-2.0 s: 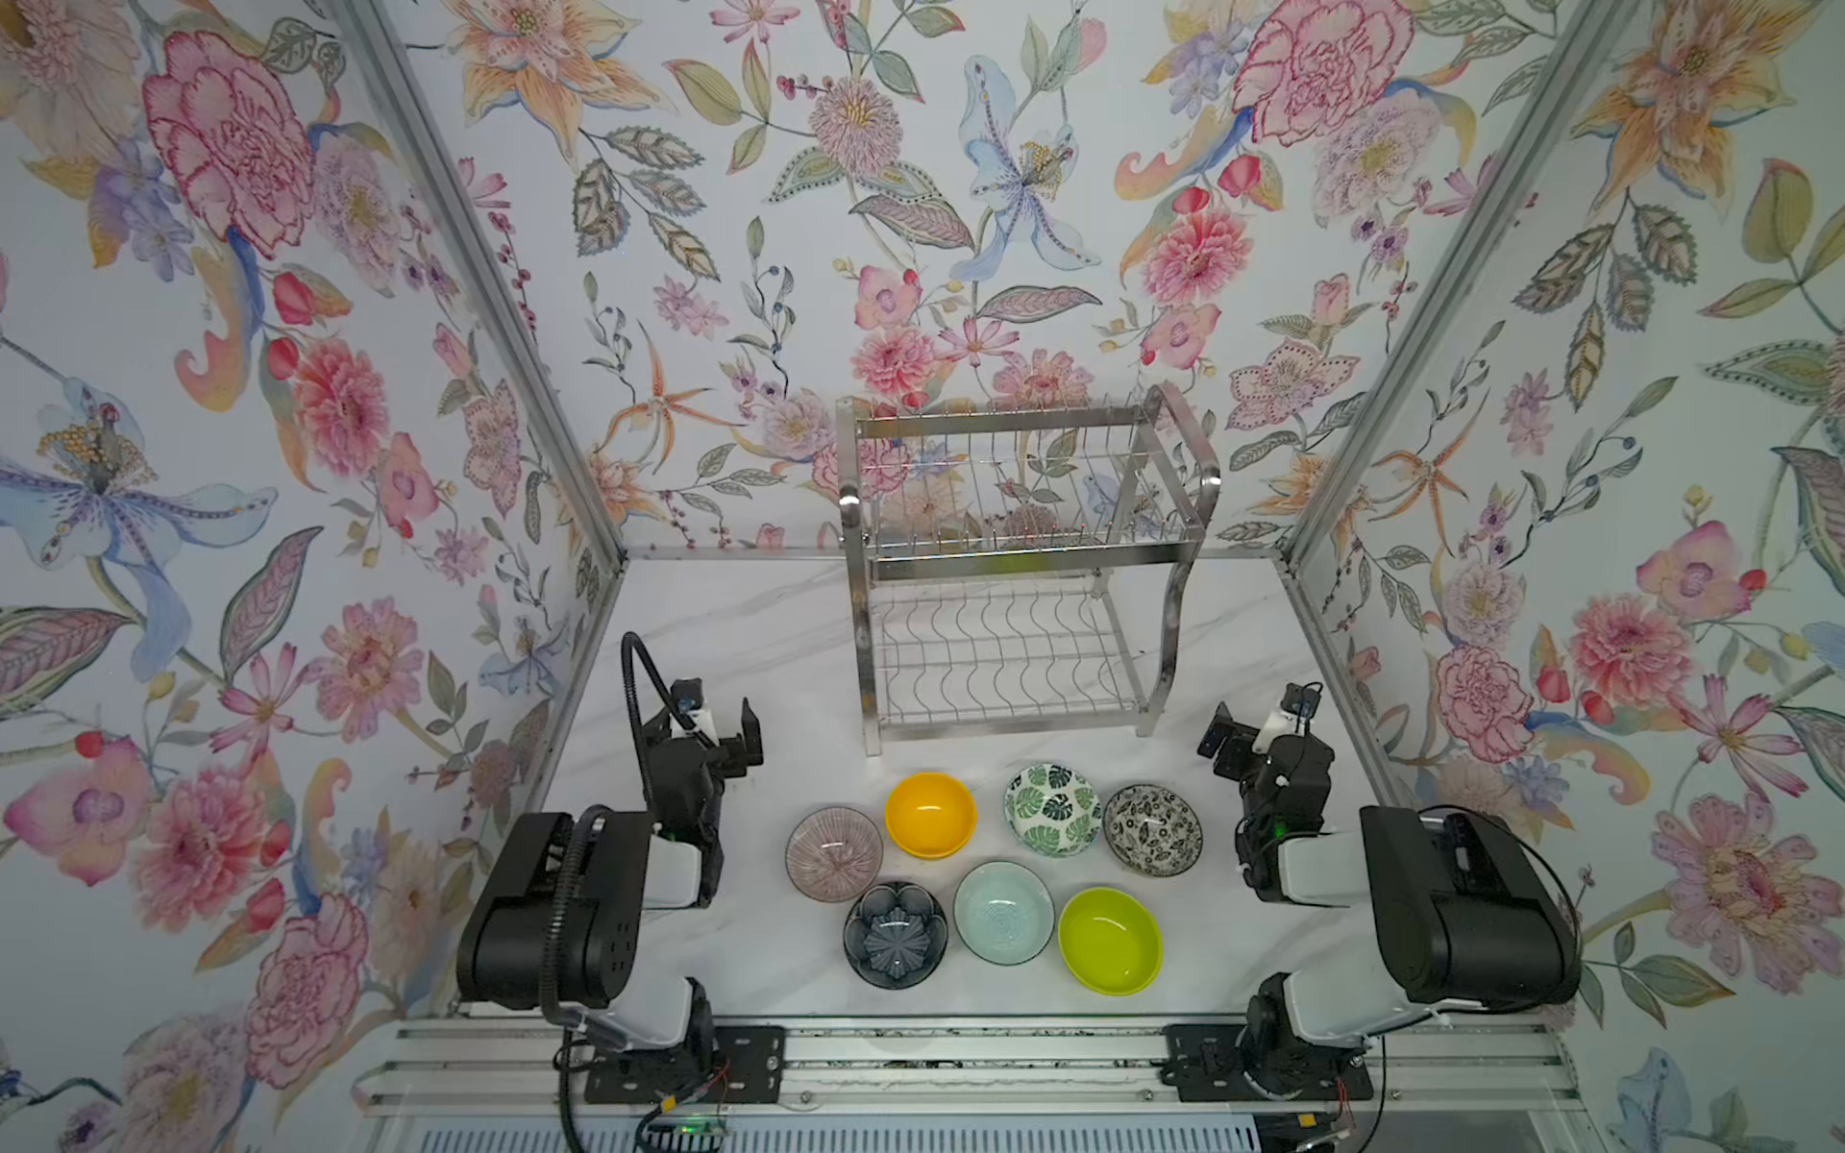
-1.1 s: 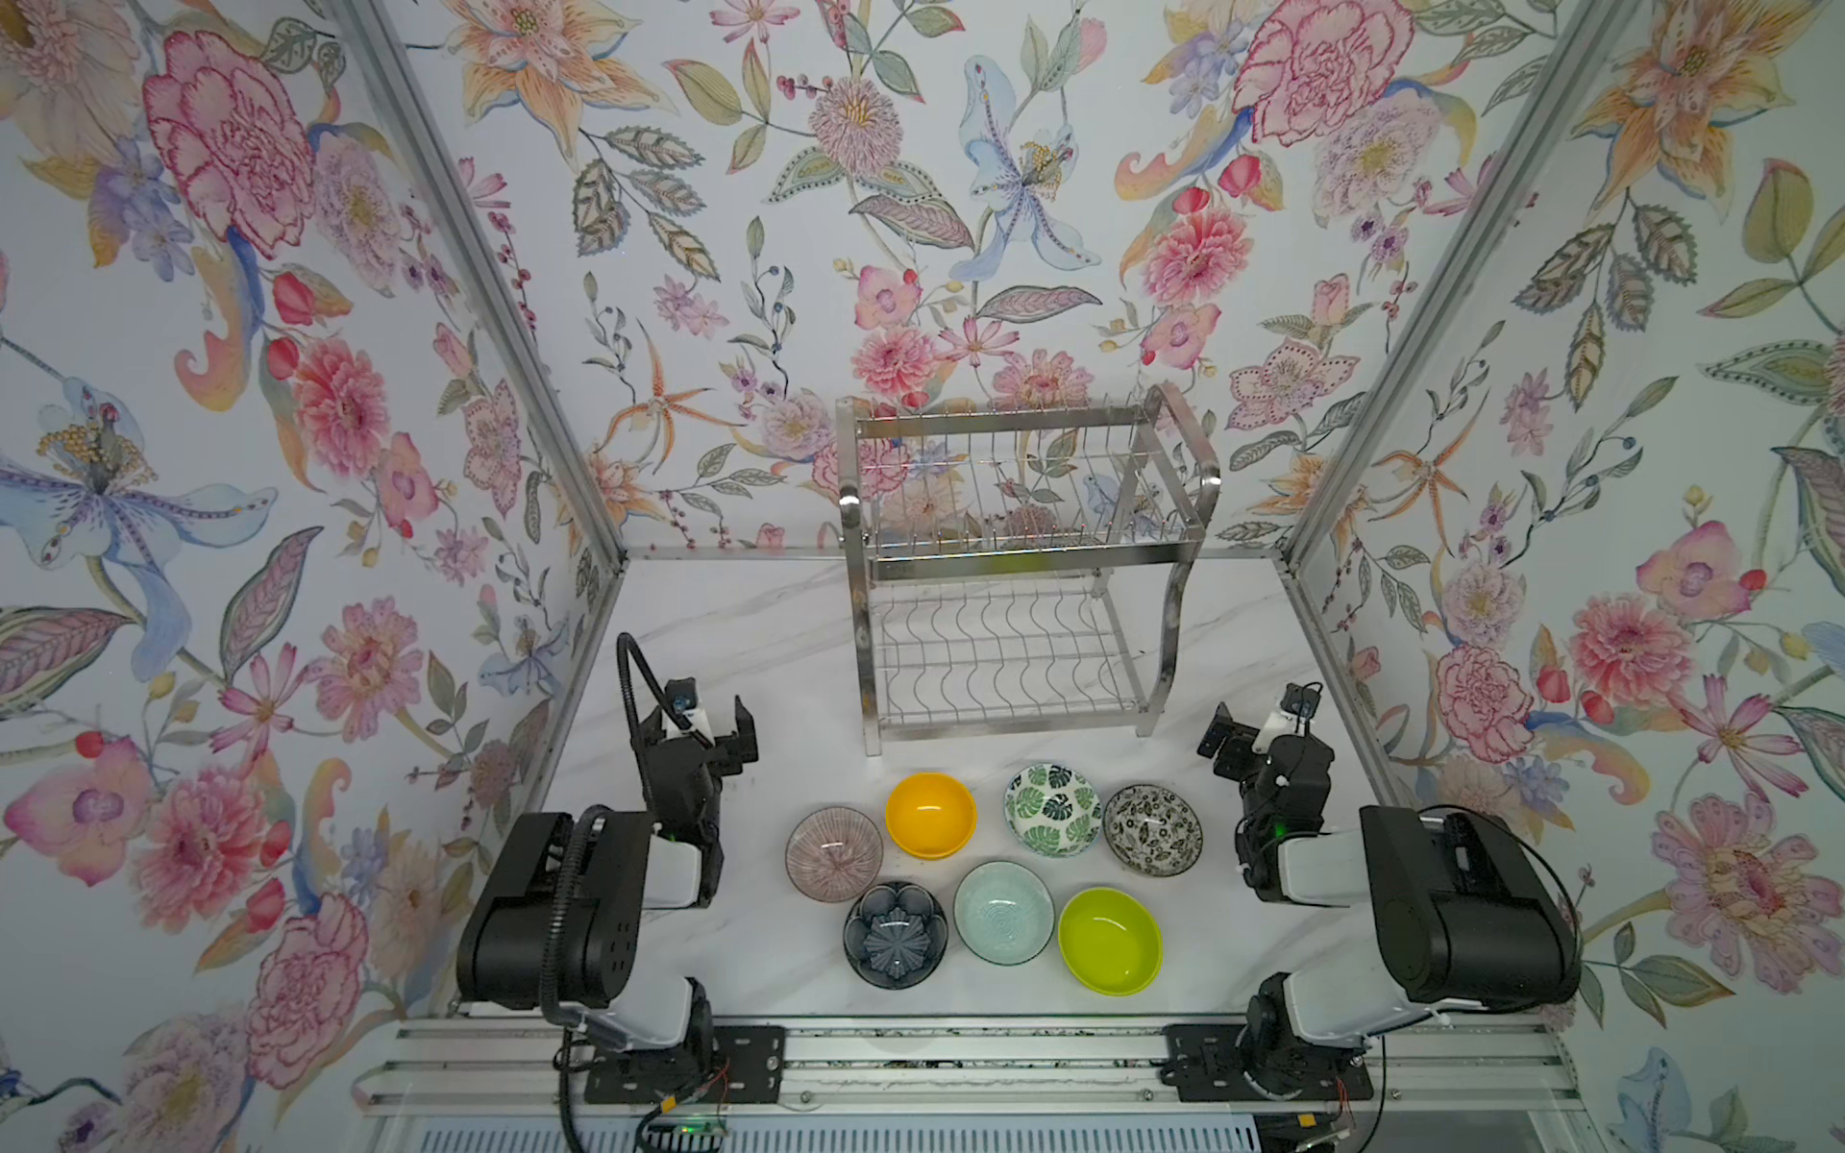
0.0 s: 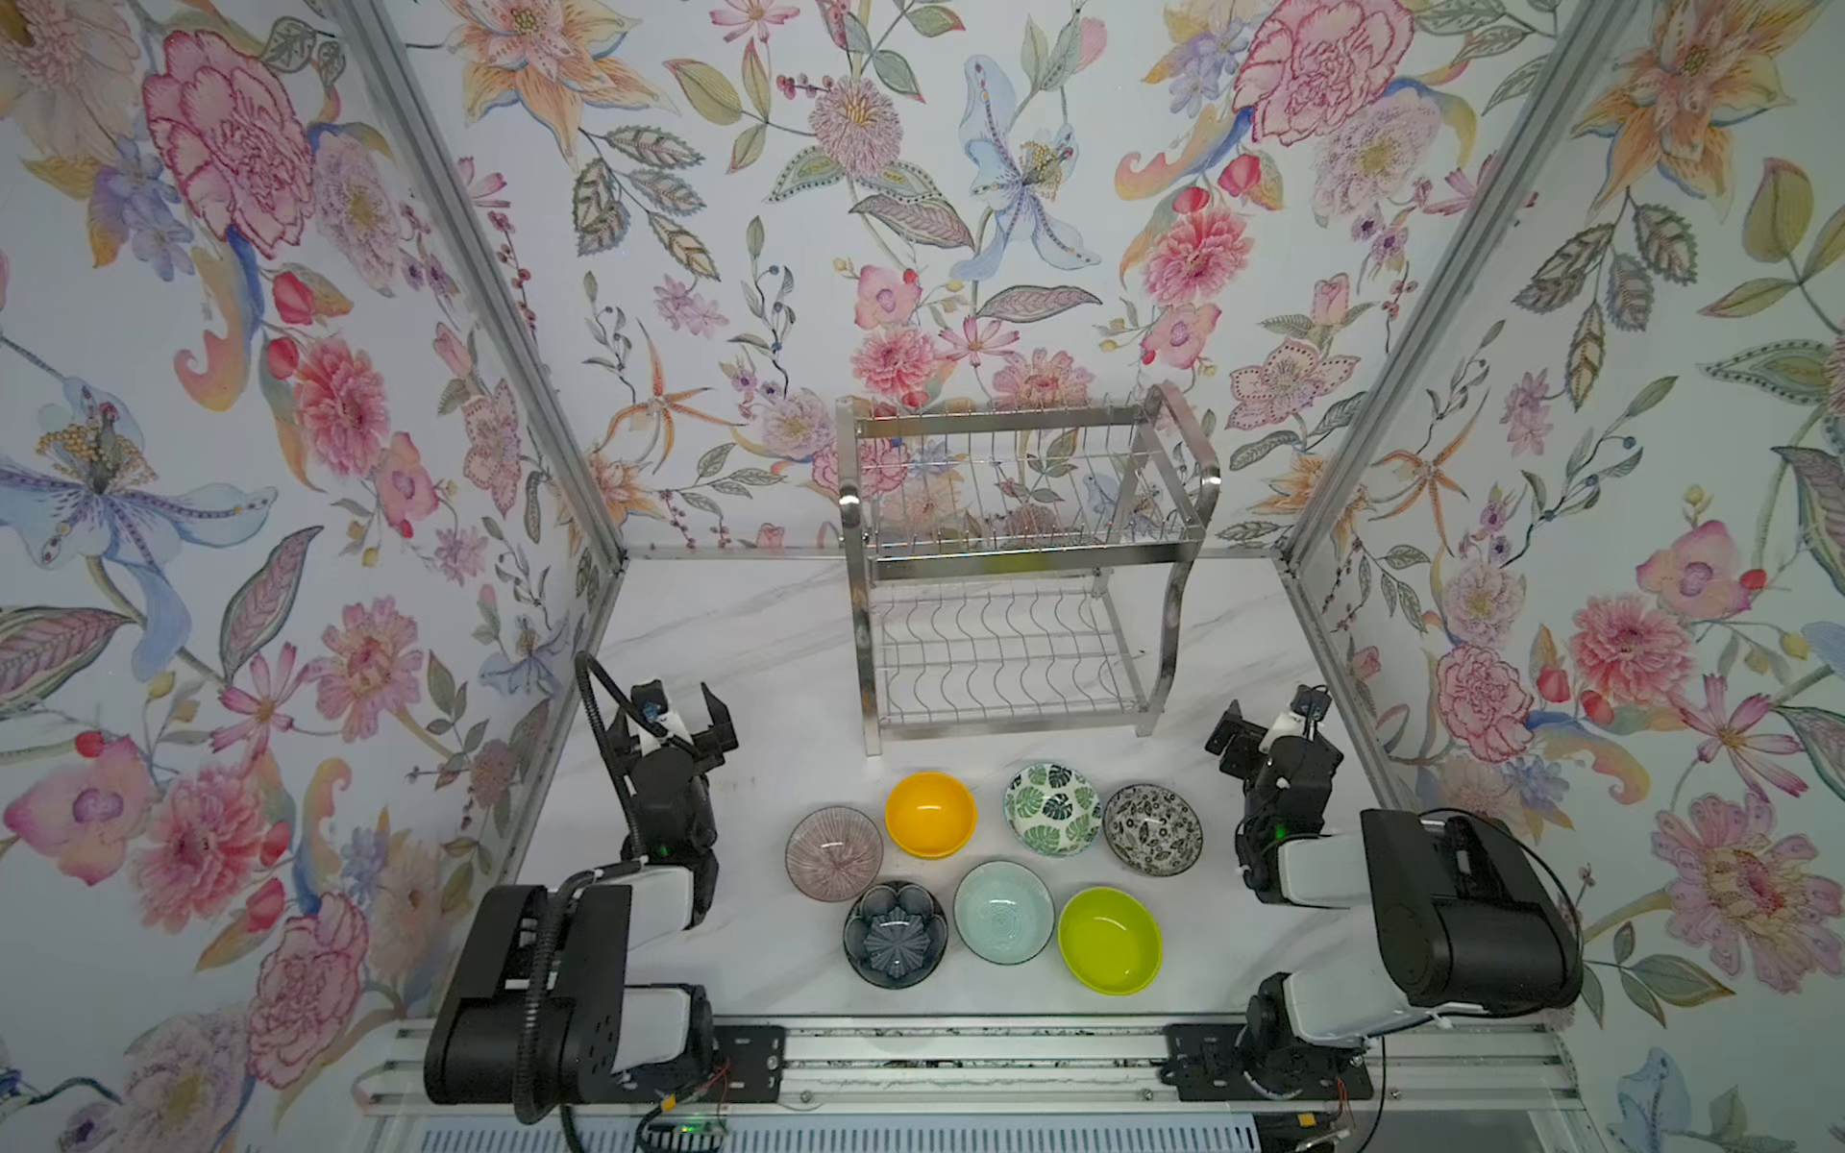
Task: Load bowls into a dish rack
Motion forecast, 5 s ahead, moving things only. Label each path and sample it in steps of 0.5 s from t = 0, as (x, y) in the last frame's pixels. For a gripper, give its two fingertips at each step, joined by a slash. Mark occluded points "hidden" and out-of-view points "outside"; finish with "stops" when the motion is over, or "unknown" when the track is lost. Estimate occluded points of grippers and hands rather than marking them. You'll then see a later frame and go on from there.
robot's left gripper: (627, 710)/(705, 689) (620, 697)/(694, 659) (714, 714)/(784, 689) (809, 705)/(887, 713) (804, 692)/(884, 698) (792, 704)/(872, 703) (782, 722)/(861, 718) (780, 716)/(858, 710) (786, 723)/(864, 719) (822, 722)/(896, 720) (846, 717)/(917, 718)
robot's right gripper: (1233, 706)/(1305, 731) (1269, 667)/(1344, 704) (1263, 679)/(1322, 724) (1166, 688)/(1219, 705) (1149, 657)/(1187, 665) (1144, 648)/(1162, 651) (1130, 643)/(1147, 644) (1125, 631)/(1145, 632) (1122, 640)/(1180, 649) (1142, 752)/(1209, 778) (1152, 825)/(1196, 846)

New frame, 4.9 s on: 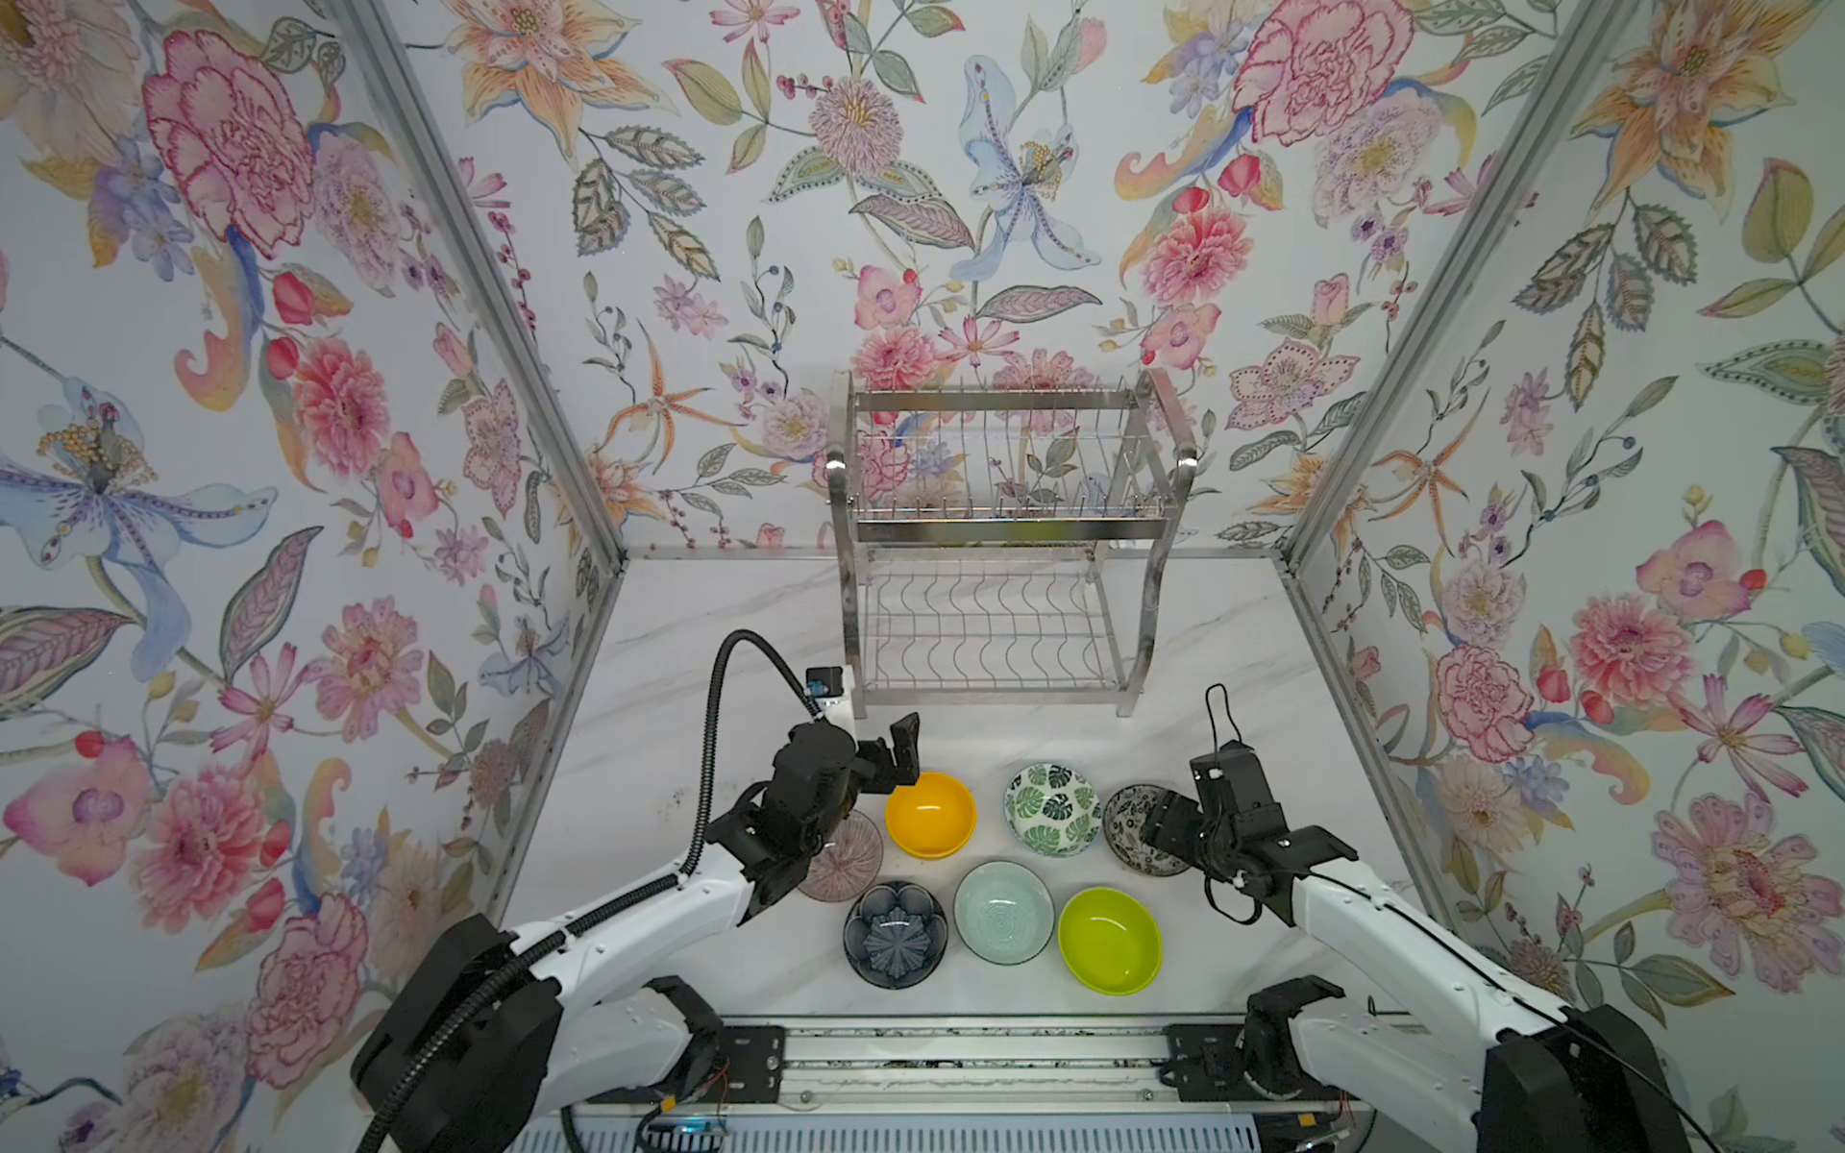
black-and-white patterned bowl with pink exterior: (1150, 830) (1162, 808) (1174, 786) (1179, 781) (1177, 779) (1176, 768) (1145, 725) (1074, 662) (1015, 638) (955, 615) (918, 590)
robot's left gripper: (845, 718)/(916, 719) (844, 715)/(915, 715) (844, 714)/(914, 714) (823, 714)/(889, 704) (819, 725)/(875, 706) (827, 728)/(881, 708) (831, 725)/(885, 706) (815, 692)/(867, 671) (795, 664)/(834, 631) (789, 647)/(821, 611) (776, 651)/(807, 610)
robot's right gripper: (1149, 816)/(1199, 840) (1172, 818)/(1185, 826) (1183, 772)/(1223, 797) (1135, 753)/(1185, 761) (1126, 777)/(1157, 779) (1138, 772)/(1144, 772) (1123, 712)/(1126, 713) (1042, 653)/(1044, 653) (979, 618)/(980, 618) (935, 591)/(935, 592) (914, 566)/(915, 567)

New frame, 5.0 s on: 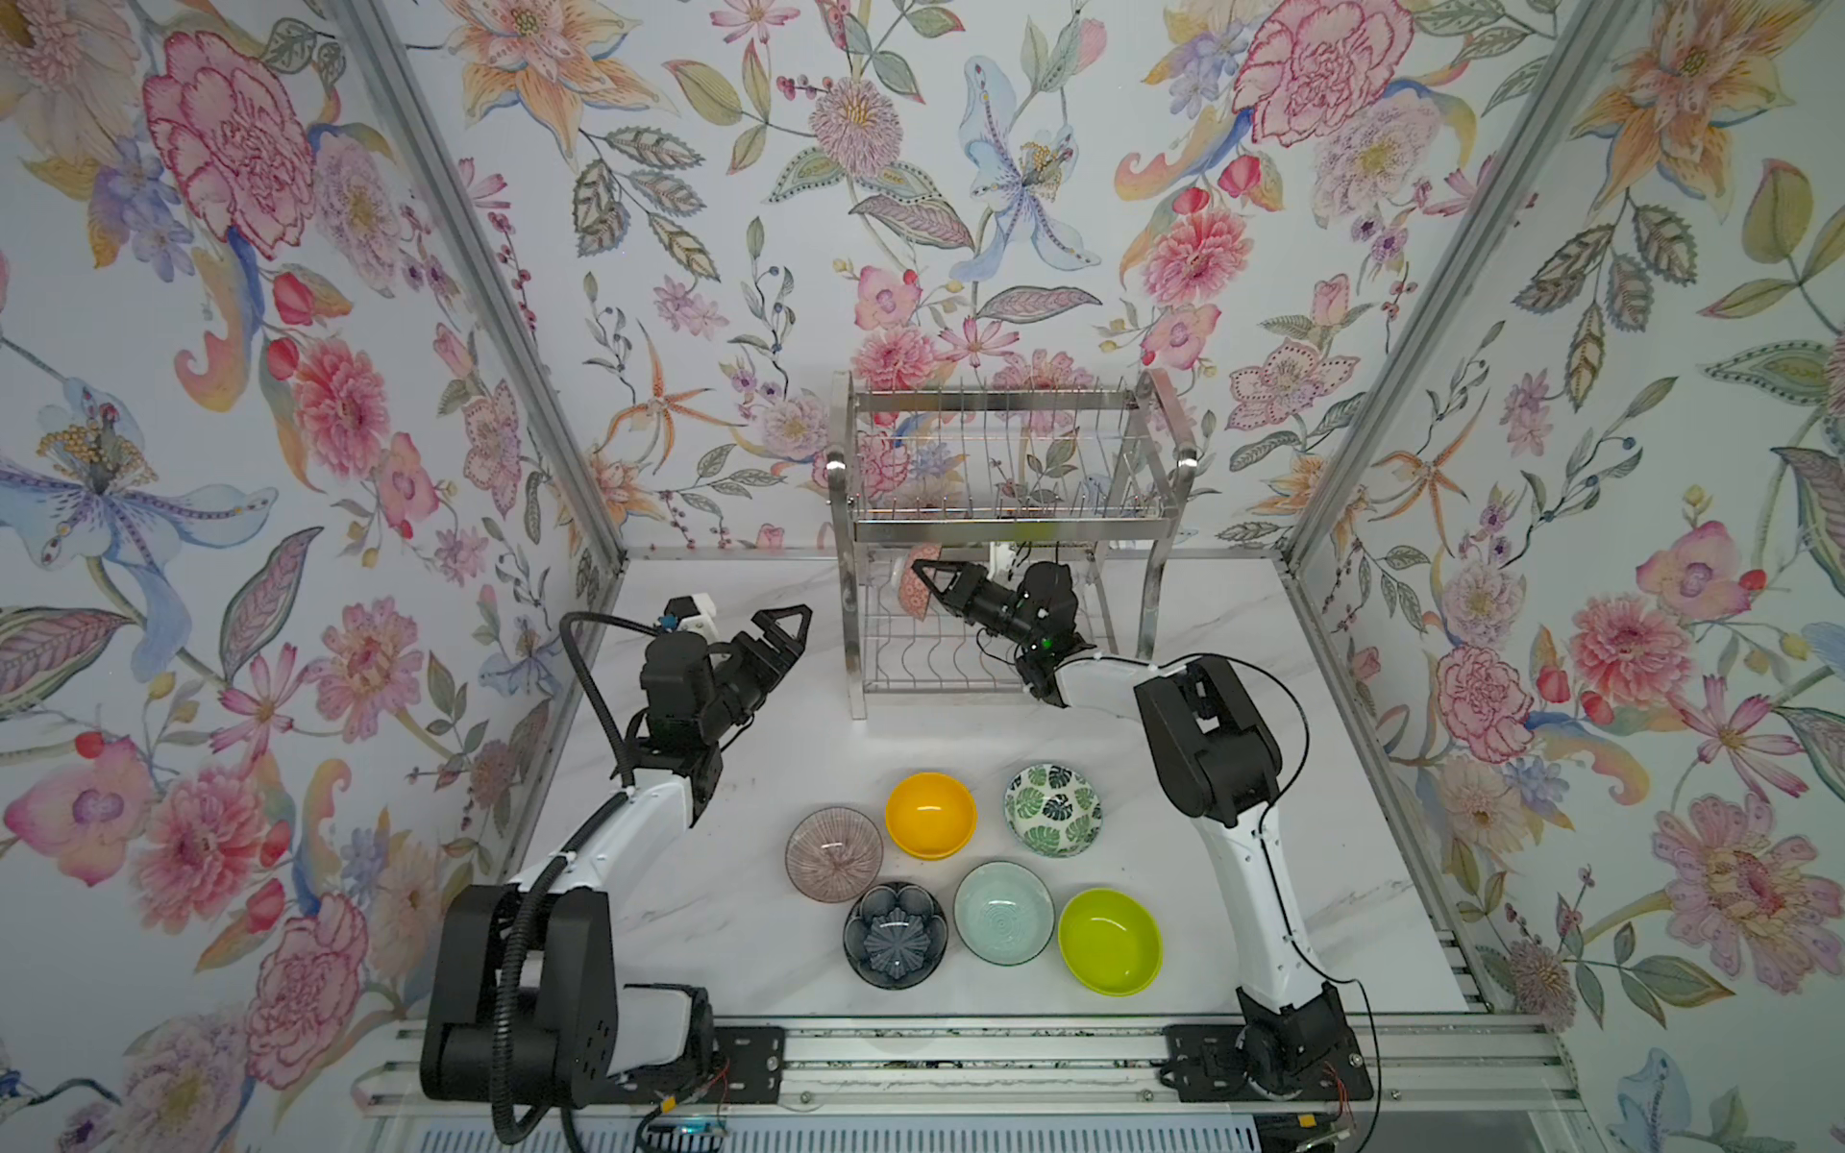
robot's left gripper: (776, 651)/(807, 610) (780, 643)/(805, 601) (782, 646)/(806, 605) (781, 650)/(806, 608) (781, 655)/(807, 612) (779, 682)/(806, 638) (778, 696)/(806, 651) (766, 713)/(799, 668) (731, 751)/(780, 704) (735, 782)/(799, 744) (735, 836)/(802, 802)
robot's right gripper: (913, 564)/(914, 565) (903, 562)/(904, 563) (892, 557)/(892, 558) (885, 558)/(886, 559) (886, 562)/(887, 563) (888, 563)/(892, 567) (887, 559)/(894, 566) (895, 555)/(905, 566) (915, 570)/(935, 585) (920, 635)/(959, 644) (923, 703)/(989, 684)

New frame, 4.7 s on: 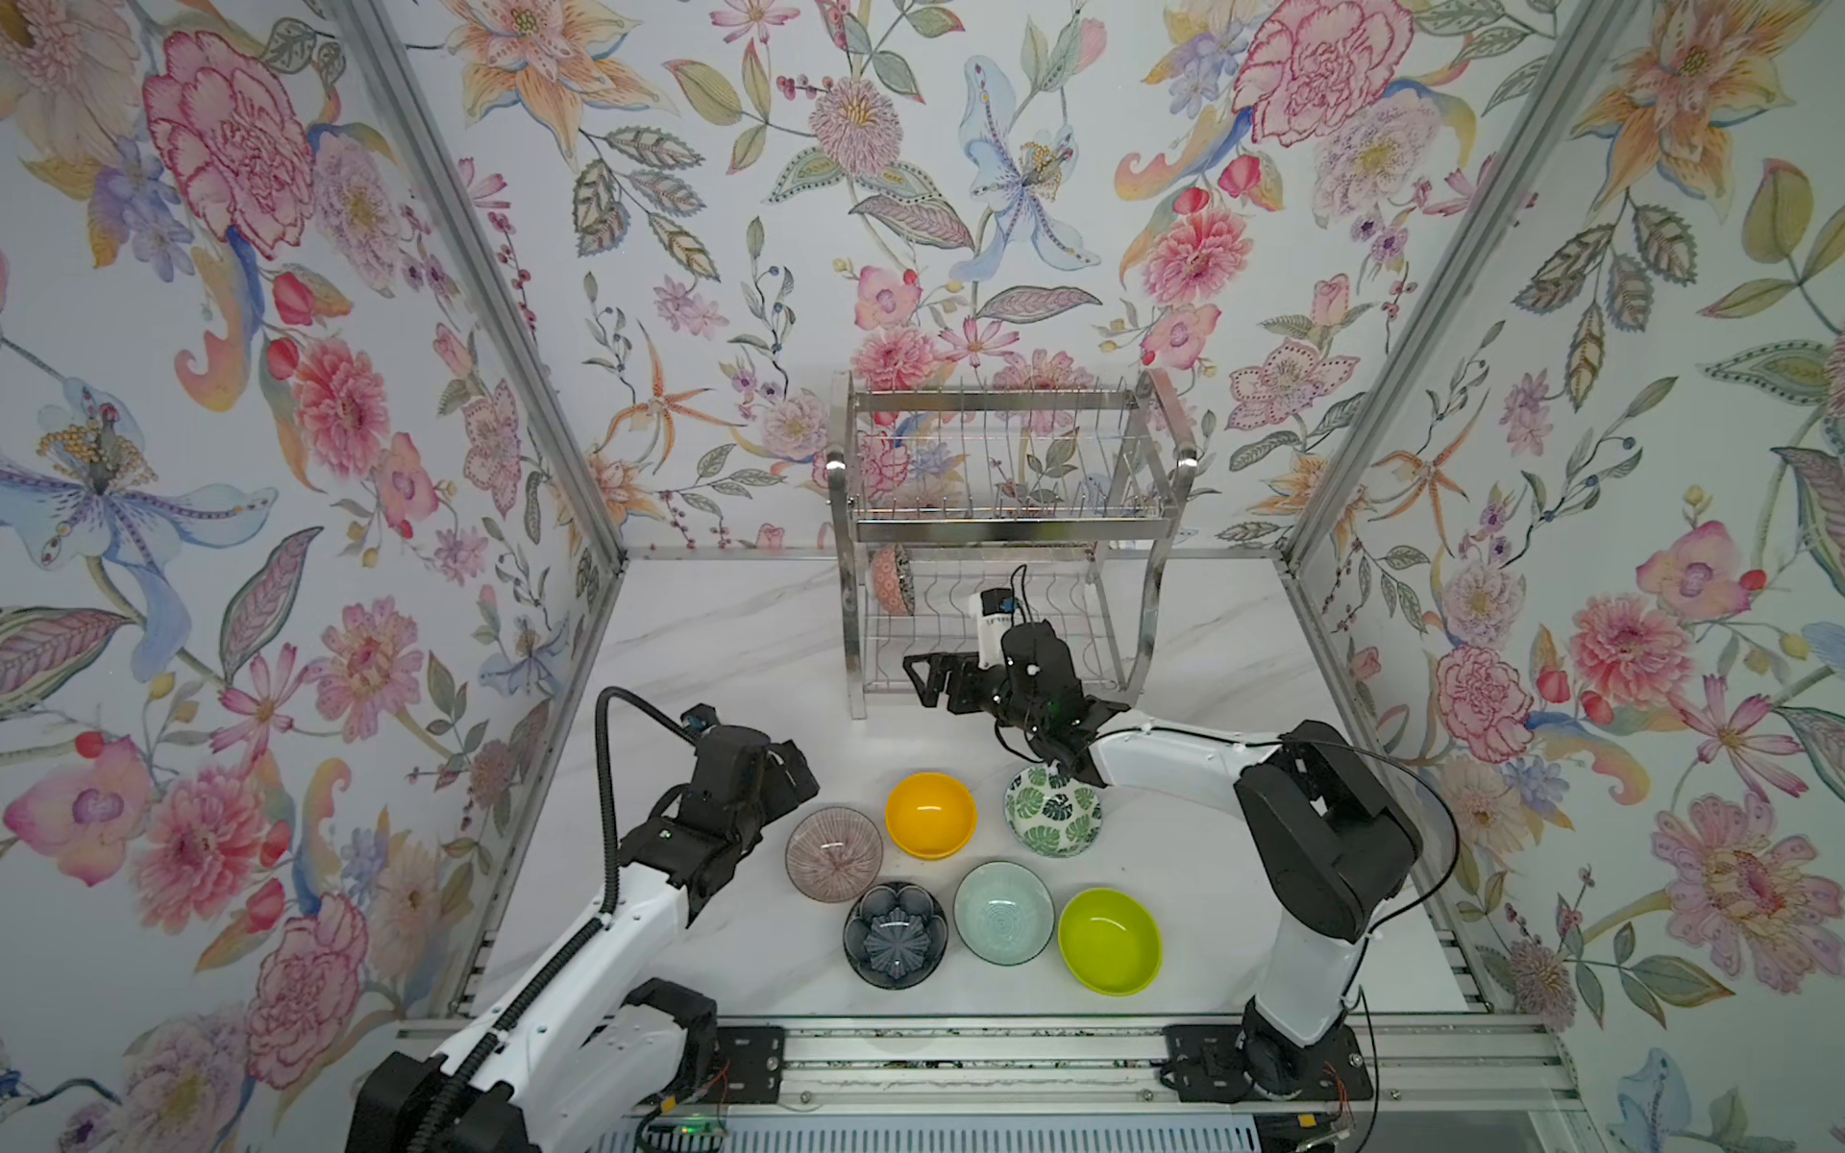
dusty pink striped bowl: (833, 853) (833, 853) (833, 853) (833, 850) (825, 830) (819, 767) (844, 731) (914, 711) (955, 695) (974, 682) (984, 672)
robot's left gripper: (737, 794)/(803, 758) (737, 843)/(803, 811) (759, 852)/(811, 829) (789, 852)/(805, 845) (785, 841)/(792, 839) (775, 773)/(782, 771) (790, 732)/(798, 731) (876, 708)/(884, 709) (911, 675)/(918, 676) (931, 656)/(938, 658) (941, 652)/(949, 654)
robot's right gripper: (906, 661)/(958, 659) (928, 720)/(994, 693) (942, 715)/(1011, 687) (967, 718)/(1036, 699) (973, 706)/(1042, 693) (993, 685)/(1060, 687) (1007, 649)/(1061, 676) (1028, 607)/(1050, 659) (1023, 603)/(1020, 657) (997, 615)/(991, 661) (988, 604)/(982, 637)

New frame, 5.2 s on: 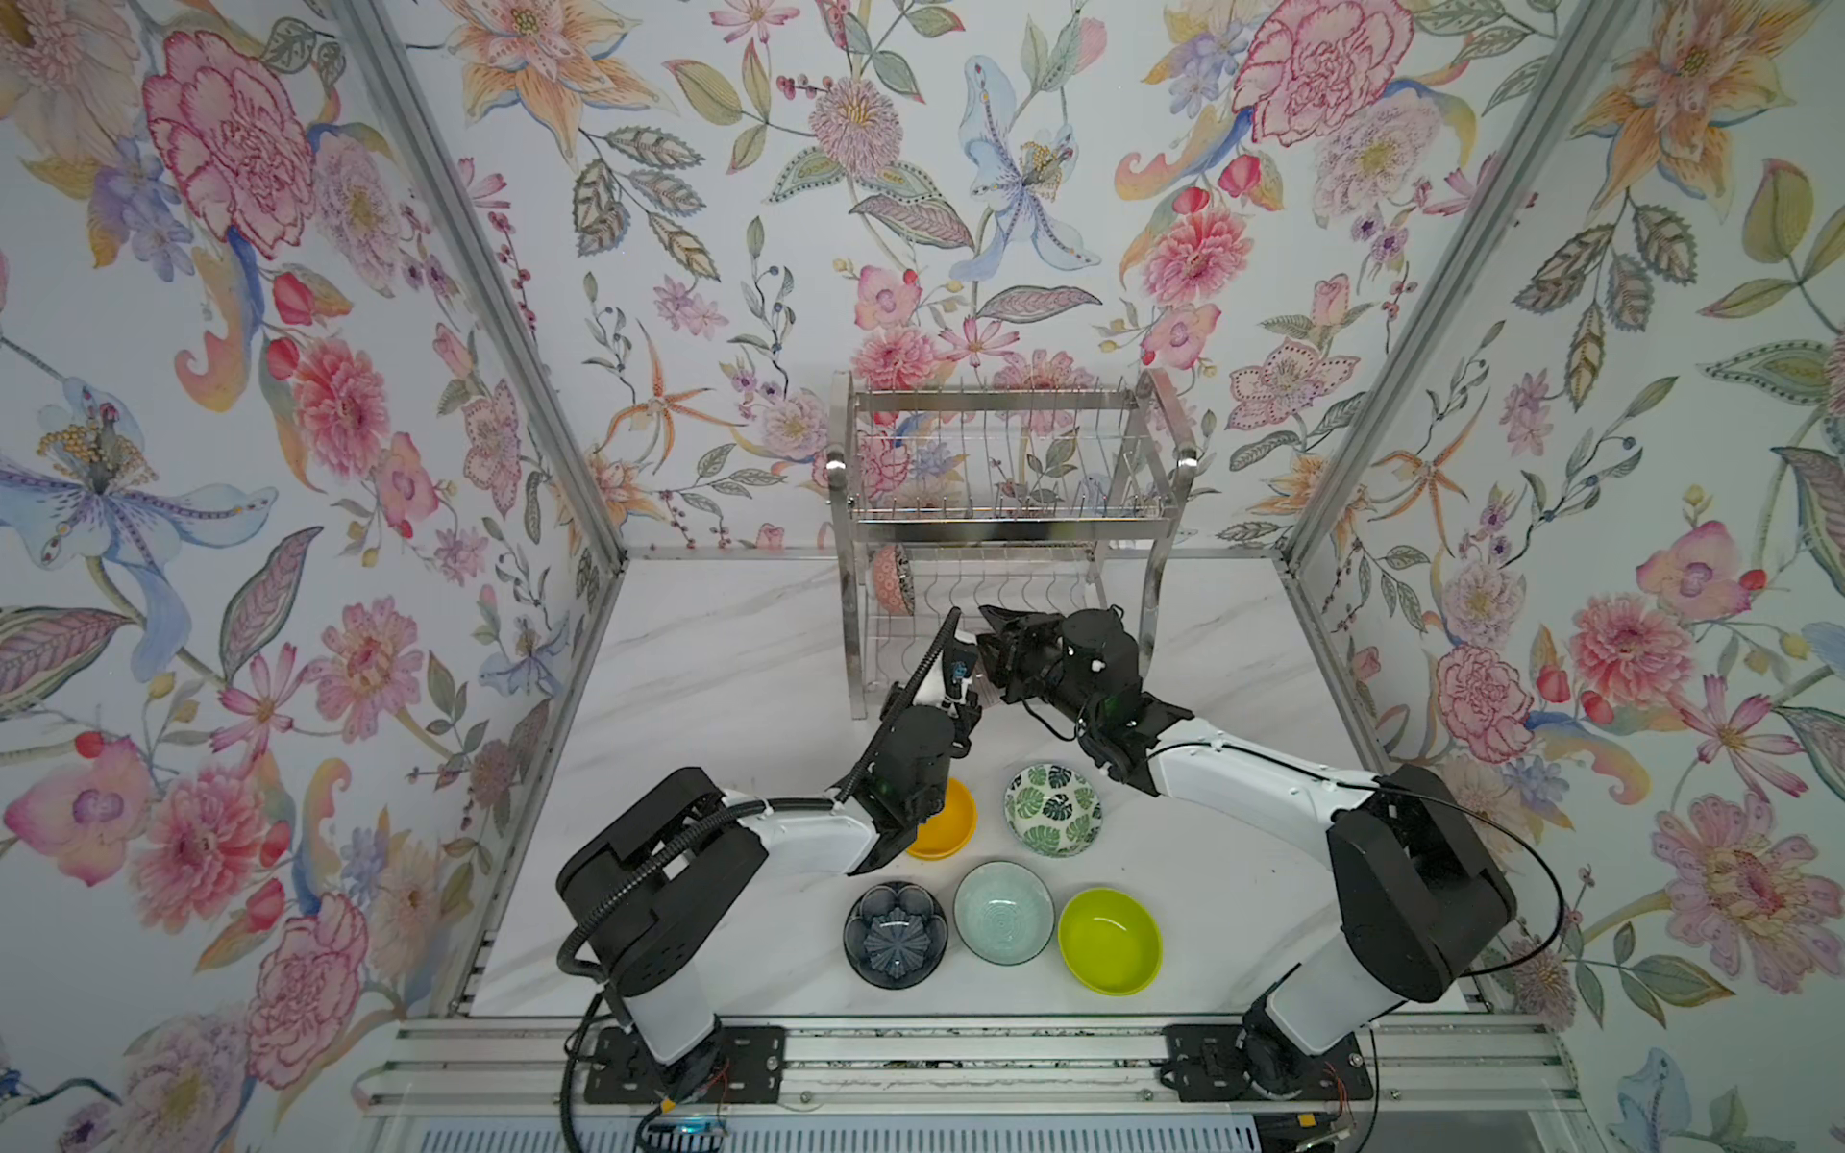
dusty pink striped bowl: (986, 669) (993, 657) (1002, 646) (1008, 635) (979, 612) (958, 595) (937, 587) (925, 579) stops
robot's left gripper: (939, 650)/(946, 652) (934, 650)/(951, 655) (897, 645)/(975, 665) (855, 649)/(932, 661) (863, 685)/(931, 687) (873, 691)/(939, 688) (868, 683)/(933, 678) (854, 683)/(919, 675) stops
robot's right gripper: (984, 607)/(978, 632) (981, 617)/(979, 622) (1011, 615)/(1010, 618) (1010, 609)/(1010, 612) (970, 584)/(970, 587) (957, 585)/(958, 587) (935, 584)/(936, 585) (923, 564)/(924, 565) stops

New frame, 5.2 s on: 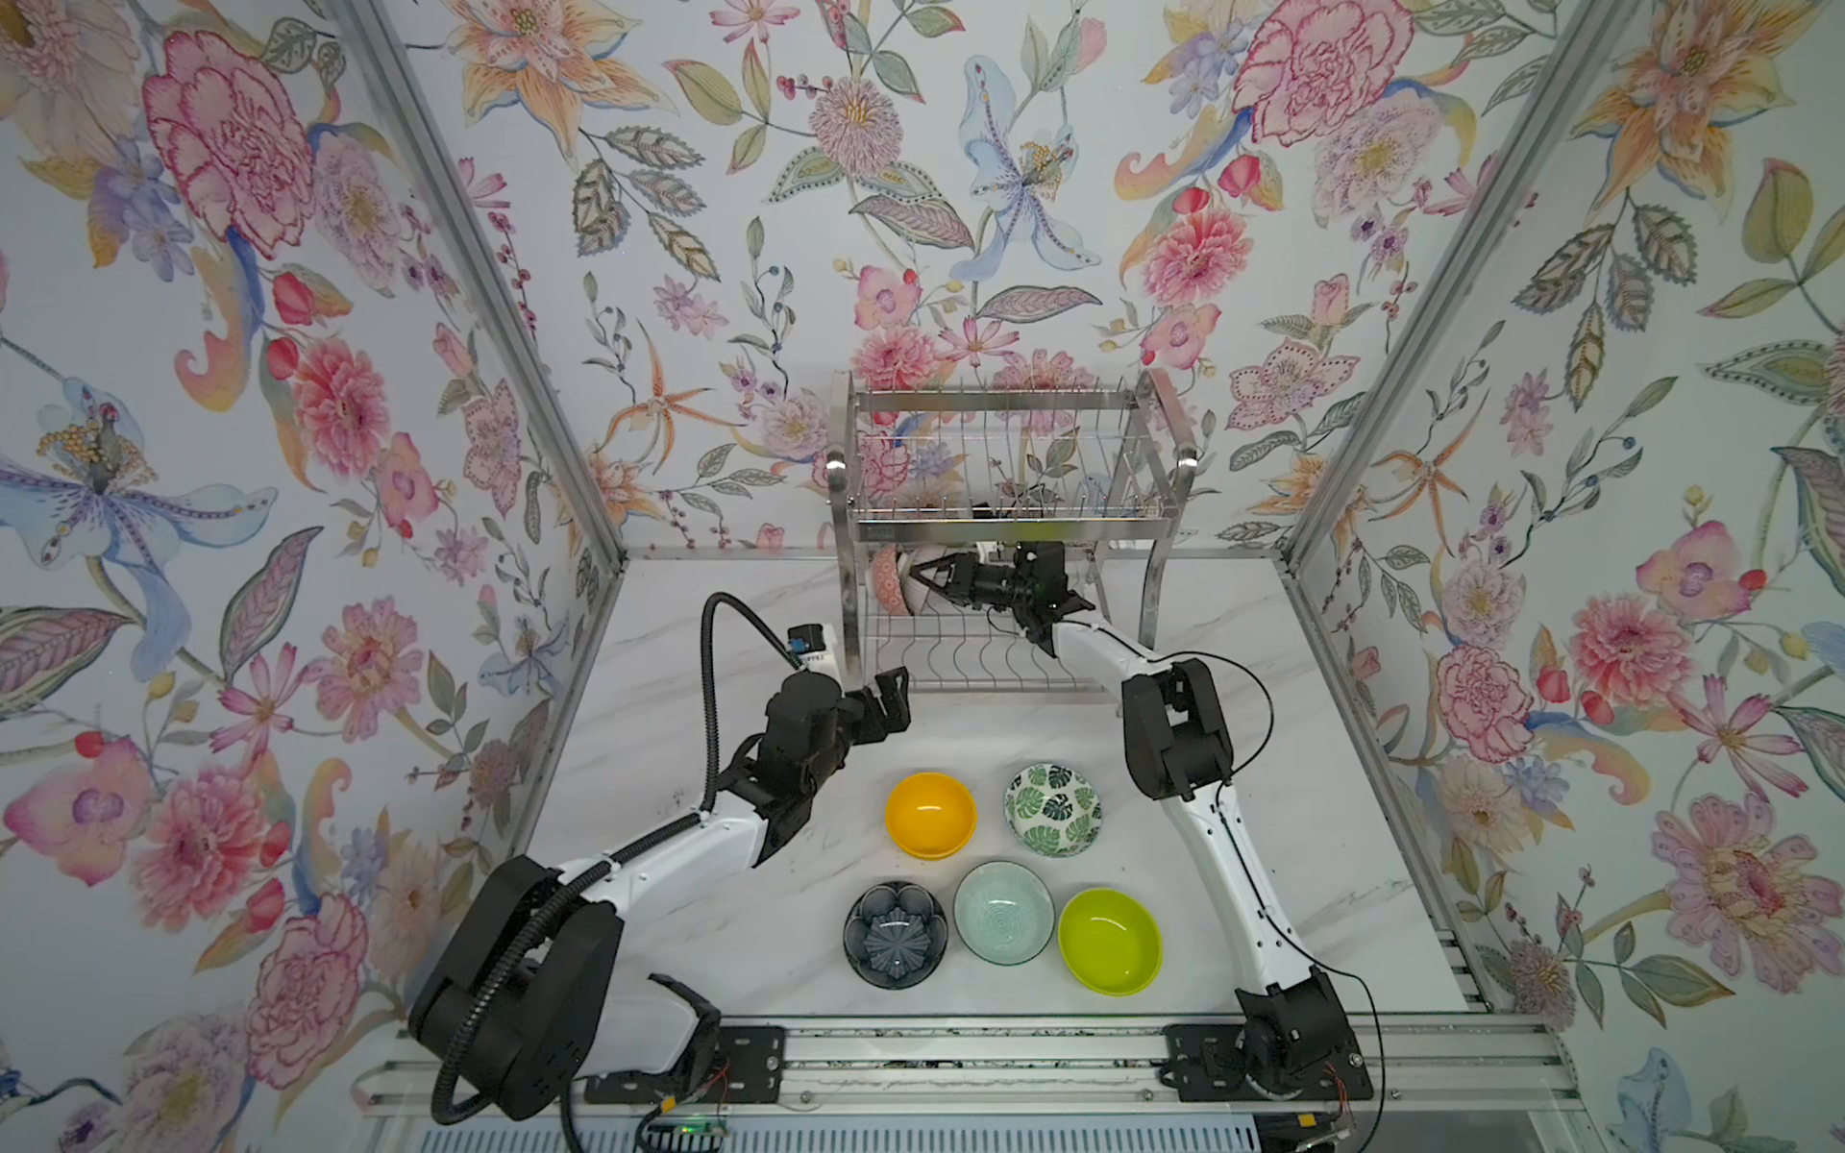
orange bowl: (928, 816) (928, 816) (928, 816) (928, 816) (928, 816) (928, 816) (928, 816) (931, 816) (933, 772) (935, 716) (937, 683)
robot's left gripper: (840, 684)/(904, 673) (838, 688)/(903, 677) (834, 695)/(898, 683) (830, 712)/(895, 700) (837, 742)/(899, 730) (860, 784)/(913, 782) (877, 803)/(907, 805) (894, 802)/(909, 804) (901, 801)/(908, 802) (892, 726)/(899, 726) (910, 652)/(918, 653)
robot's right gripper: (911, 571)/(914, 574) (910, 567)/(916, 573) (913, 561)/(921, 568) (936, 579)/(948, 587) (956, 618)/(977, 625) (965, 682)/(1017, 671) (999, 696)/(1069, 678) (1021, 690)/(1094, 674) (1033, 684)/(1107, 672) (1059, 651)/(1127, 667) (1062, 589)/(1094, 638)

